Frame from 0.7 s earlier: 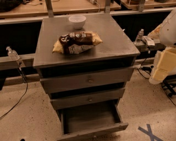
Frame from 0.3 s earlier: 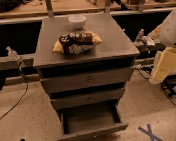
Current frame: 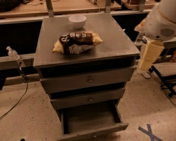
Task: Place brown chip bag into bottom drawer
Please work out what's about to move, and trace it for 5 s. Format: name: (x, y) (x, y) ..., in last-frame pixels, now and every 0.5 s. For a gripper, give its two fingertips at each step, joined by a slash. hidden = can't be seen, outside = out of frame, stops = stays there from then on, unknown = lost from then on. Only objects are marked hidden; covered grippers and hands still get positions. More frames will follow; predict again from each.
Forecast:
brown chip bag: (77, 43) (77, 43) (77, 43) (78, 44) (80, 46) (82, 49) (86, 57) (90, 73) (90, 97) (91, 99) (94, 103)
robot gripper: (141, 72)/(139, 65) (120, 56)/(119, 49) (101, 50)/(100, 41) (89, 48)/(88, 39) (86, 46)/(86, 39) (84, 44)/(83, 39) (87, 49)/(87, 44) (92, 63)/(91, 58) (91, 88)/(91, 84) (92, 88)/(91, 85) (96, 93)/(95, 90)

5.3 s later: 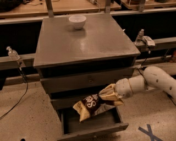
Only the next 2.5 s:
brown chip bag: (97, 106) (98, 111) (101, 112) (103, 111) (105, 114) (107, 118)
robot gripper: (99, 96)/(99, 94) (101, 102)/(101, 99) (103, 104)/(103, 101) (106, 104)/(106, 102) (107, 106)/(107, 101) (107, 108)/(108, 99)

